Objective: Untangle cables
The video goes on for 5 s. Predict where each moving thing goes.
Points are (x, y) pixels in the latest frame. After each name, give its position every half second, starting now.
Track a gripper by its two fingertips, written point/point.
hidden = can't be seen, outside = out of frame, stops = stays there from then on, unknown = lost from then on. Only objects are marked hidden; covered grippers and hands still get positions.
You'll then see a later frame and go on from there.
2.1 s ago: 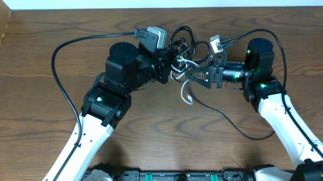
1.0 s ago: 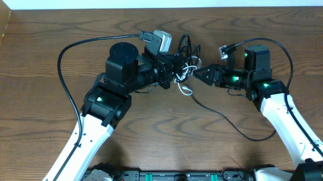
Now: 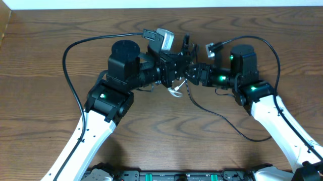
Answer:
black cable: (198, 78) (203, 81) (200, 83) (187, 79) (166, 77) (169, 75) (184, 77) (197, 83) (203, 87) (200, 85) (197, 82)
white cable: (181, 78) (191, 82) (196, 80) (182, 74) (150, 66) (153, 65) (168, 69) (182, 76) (192, 79) (189, 73) (177, 70)
robot's left gripper: (189, 58)/(190, 58) (187, 61)/(188, 62) (166, 54)/(167, 54) (126, 35)/(127, 35) (121, 36)/(122, 36) (144, 37)/(145, 37) (163, 42)/(164, 42) (182, 49)/(183, 50) (182, 47)/(182, 47) (174, 40)/(175, 41) (171, 42)/(172, 42)
robot's right gripper: (181, 72)/(190, 74) (197, 84)/(211, 89) (214, 87)/(229, 94) (248, 101)/(265, 111) (245, 92)/(262, 102) (212, 78)/(223, 83) (183, 79)/(191, 79) (187, 77)/(200, 79) (204, 90)/(221, 94) (198, 84)/(214, 88) (184, 69)/(196, 67)

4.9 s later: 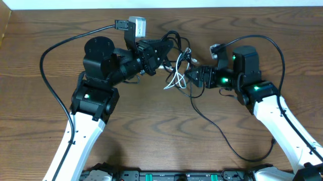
black cable: (198, 83) (193, 80) (186, 77) (187, 78) (188, 80) (187, 80) (185, 79) (183, 76) stops
white cable: (179, 71) (172, 67) (169, 64) (175, 66) (174, 69) (172, 70) (170, 69) (168, 66) (167, 66) (163, 65) (162, 66)
robot's left gripper: (171, 42)/(172, 42) (158, 37)/(159, 37) (142, 31)/(143, 30) (152, 36)/(152, 35) (159, 41)/(159, 40) (156, 41)/(156, 40) (158, 35)/(158, 34) (155, 33)/(155, 32) (149, 31)/(149, 30) (145, 30)/(145, 30) (150, 32)/(150, 31)
robot's right gripper: (185, 71)/(197, 70) (189, 59)/(200, 57) (171, 80)/(179, 66) (170, 77)/(180, 65) (171, 72)/(171, 72) (164, 76)/(164, 76) (169, 90)/(169, 90) (173, 84)/(174, 84) (170, 73)/(180, 68) (163, 80)/(171, 74) (163, 79)/(172, 73)

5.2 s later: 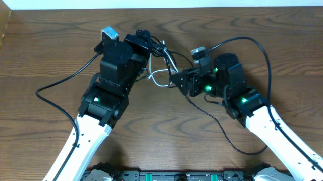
black cable: (182, 76) (177, 75) (177, 76) (179, 76) (179, 76) (178, 76) (178, 76) (180, 78) (181, 79) (176, 79) (162, 79)
white cable: (163, 67) (159, 67) (160, 67) (161, 67) (160, 67) (159, 67) (160, 69) (162, 69) (165, 69) (159, 68) (148, 60)
robot's left gripper: (146, 33)/(147, 32) (137, 32)/(137, 31) (144, 34)/(144, 33) (145, 35)/(145, 34) (143, 34)/(144, 33) (142, 34)/(143, 33) (145, 35)/(146, 34) (148, 36)/(149, 35) (155, 40)/(156, 39) (141, 37)/(142, 36) (123, 36)/(123, 35)
robot's right gripper: (172, 76)/(183, 72) (178, 73)/(189, 67) (162, 82)/(172, 76) (159, 84)/(168, 78) (163, 85)/(173, 80) (158, 89)/(168, 84) (155, 88)/(163, 83) (149, 90)/(157, 83) (154, 79)/(160, 76) (161, 87)/(161, 87) (162, 93)/(162, 93)

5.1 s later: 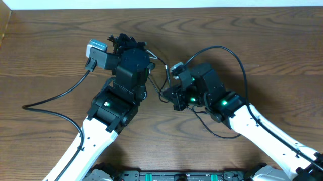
black cable: (160, 78) (168, 84) (176, 91) (191, 101) (198, 102) (197, 100) (198, 100) (198, 99) (197, 98) (197, 92) (198, 85)
white cable: (146, 59) (151, 74) (156, 89) (168, 96) (177, 90) (179, 84) (182, 85) (180, 87) (179, 87) (182, 78) (188, 68)
robot's left gripper: (123, 36)/(123, 35) (128, 38)/(129, 37) (160, 62)/(161, 62) (186, 82)/(187, 83) (189, 82)/(190, 83) (185, 71)/(186, 72) (188, 71)/(189, 71) (190, 74)/(191, 75) (190, 75)/(191, 76) (188, 60)/(189, 60) (188, 47)/(189, 47)
robot's right gripper: (164, 94)/(164, 94) (188, 86)/(197, 87) (188, 83)/(202, 83) (188, 78)/(197, 76) (190, 81)/(196, 76) (190, 81)/(196, 76) (186, 82)/(195, 77) (191, 80)/(204, 80) (205, 83)/(220, 86) (203, 77)/(216, 79) (195, 83)/(207, 72)

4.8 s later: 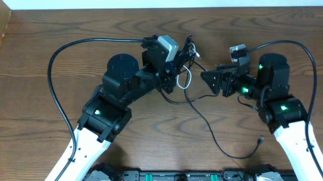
black cable: (197, 86) (198, 82) (196, 82) (186, 85) (172, 94) (170, 91) (169, 90) (157, 90) (143, 86) (135, 91) (133, 93)
white cable: (186, 68) (190, 67) (189, 70) (183, 72) (199, 73) (209, 73) (215, 78) (222, 82) (222, 83) (230, 97) (234, 100)
robot's left gripper: (187, 53)/(188, 54) (188, 46)/(189, 47) (190, 45)/(191, 46) (158, 52)/(159, 52) (142, 53)/(144, 53) (129, 55)/(132, 55) (119, 55)/(123, 55) (99, 55)/(102, 54) (80, 57)/(84, 56) (75, 58)/(78, 56) (75, 59)/(78, 58)
robot's right gripper: (201, 74)/(215, 69) (185, 94)/(194, 76) (183, 87)/(183, 87) (193, 88)/(193, 88) (232, 80)/(232, 80) (264, 79)/(264, 79) (286, 88)/(286, 88) (305, 93)/(305, 93) (316, 99)/(316, 99) outside outside

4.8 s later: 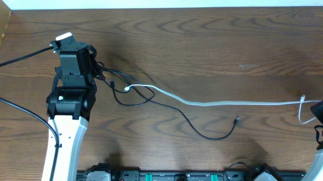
black cable: (134, 93) (130, 93) (124, 97) (128, 98) (146, 102) (160, 106) (160, 107) (161, 107) (164, 107) (166, 105) (168, 104)
white cable: (234, 102) (234, 97) (233, 98) (235, 102) (237, 106) (236, 110) (233, 112) (233, 112) (234, 111) (231, 108) (228, 105)
robot's left gripper: (75, 58)/(78, 57) (70, 62)/(73, 60) (48, 75)/(51, 73) (67, 71)/(68, 70) (120, 60)/(120, 60) (141, 65)/(141, 65) (141, 65)/(142, 65) (145, 66)/(146, 67) (151, 67)/(152, 68) (150, 67)/(151, 68) (144, 70)/(145, 71)
robot's right gripper: outside outside outside outside (322, 92)/(322, 92) (288, 82)/(303, 96) (235, 87)/(248, 75) (199, 98)/(205, 77) (175, 113)/(175, 92) (178, 94)/(178, 94) (204, 69)/(204, 69)

